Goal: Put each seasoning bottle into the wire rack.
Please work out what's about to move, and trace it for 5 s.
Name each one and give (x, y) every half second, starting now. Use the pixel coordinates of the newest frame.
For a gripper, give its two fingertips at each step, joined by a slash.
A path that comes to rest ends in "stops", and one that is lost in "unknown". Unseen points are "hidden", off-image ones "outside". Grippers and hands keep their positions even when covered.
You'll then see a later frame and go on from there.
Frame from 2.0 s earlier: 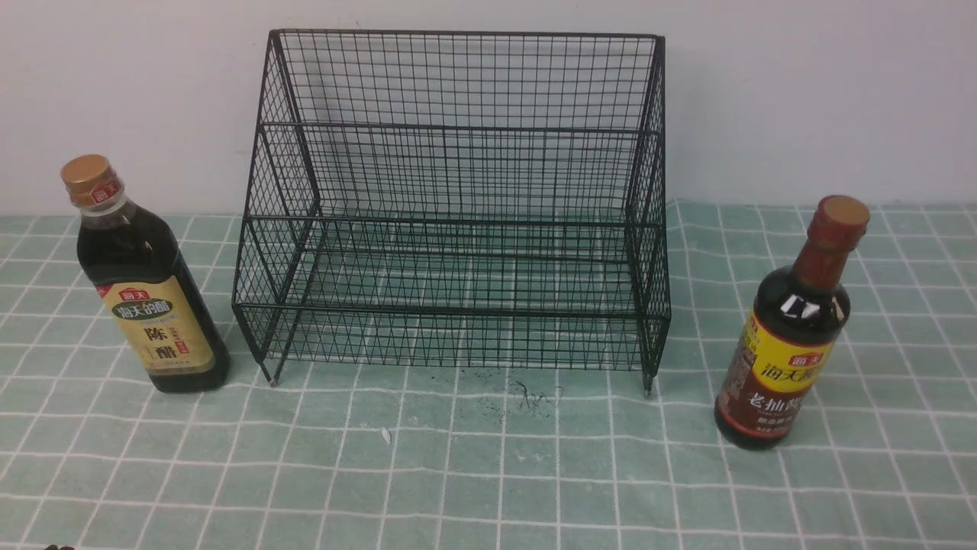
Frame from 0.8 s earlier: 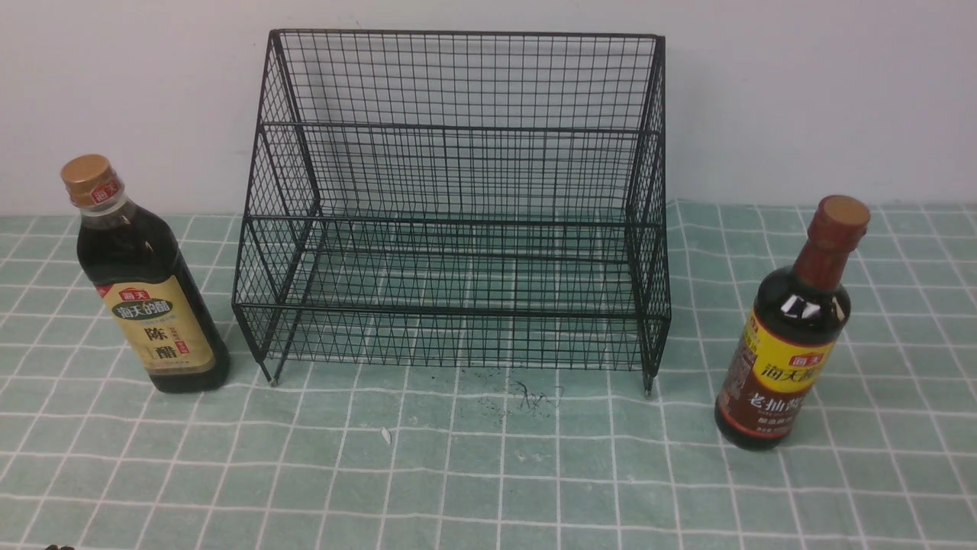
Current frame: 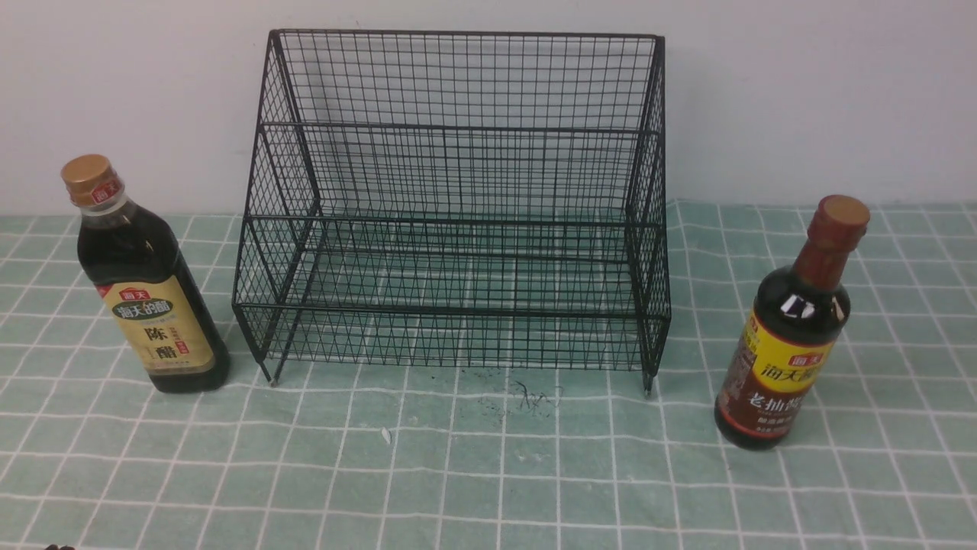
soy sauce bottle with red neck: (789, 332) (789, 332) (797, 332) (809, 305) (714, 198) (667, 193) (619, 189) (587, 187) stops
robot's right gripper: outside (829, 214)/(915, 206) (775, 265)/(835, 253) (837, 219)/(874, 206) (693, 41)/(730, 24) outside (569, 78)/(599, 67) (565, 105)/(605, 93) outside outside outside

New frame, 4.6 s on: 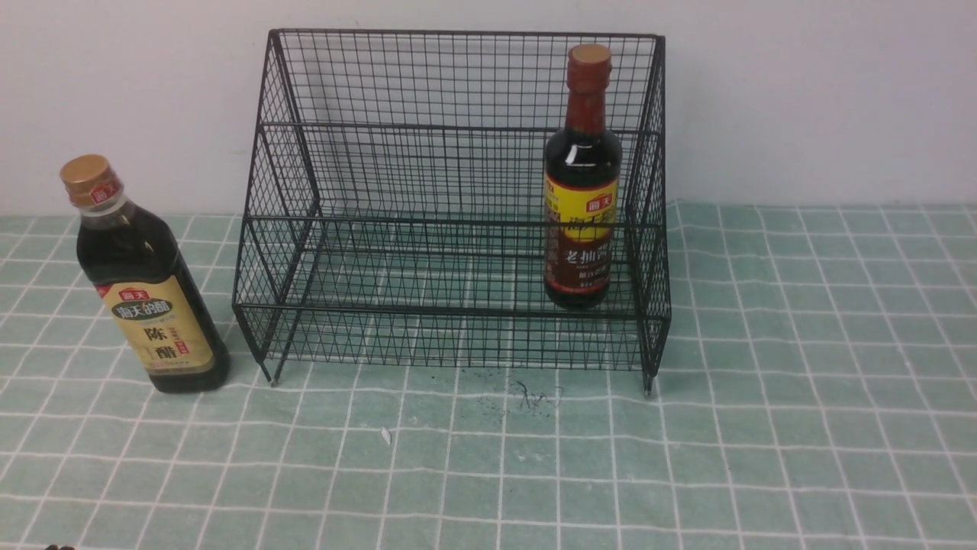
vinegar bottle with gold cap: (147, 283) (147, 283) (147, 283) (147, 283) (147, 283) (147, 283) (147, 283) (147, 283) (147, 283) (136, 265) (109, 164)
robot's left gripper: outside outside outside outside outside outside outside outside (26, 136)/(120, 135) (70, 166)/(118, 164) outside

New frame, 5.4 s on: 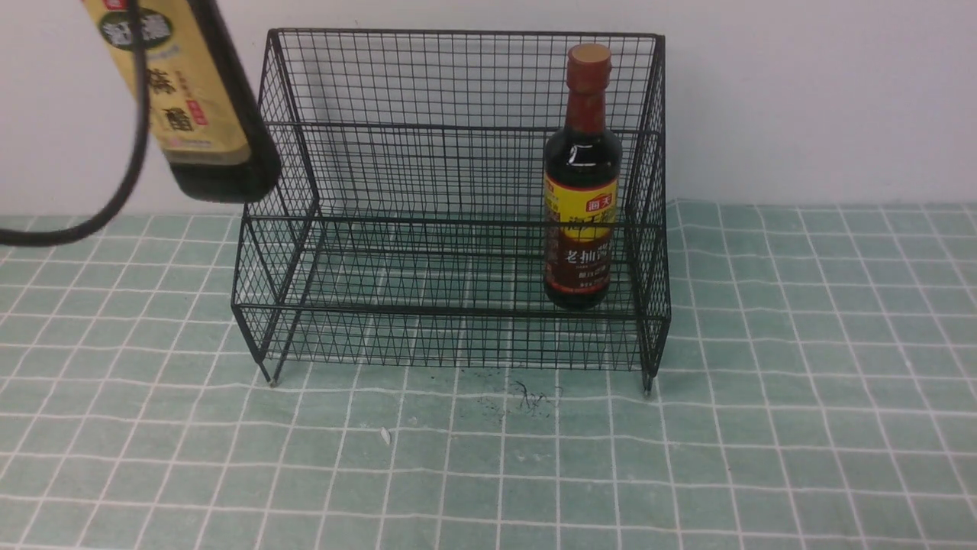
vinegar bottle with gold cap: (168, 49) (207, 62) (247, 75) (285, 92) (319, 134) (338, 177) (342, 178) stops
robot's left gripper: outside outside outside outside outside (321, 48)/(358, 54) (327, 52)/(373, 64) outside/(367, 14) (290, 101)/(290, 101) outside outside

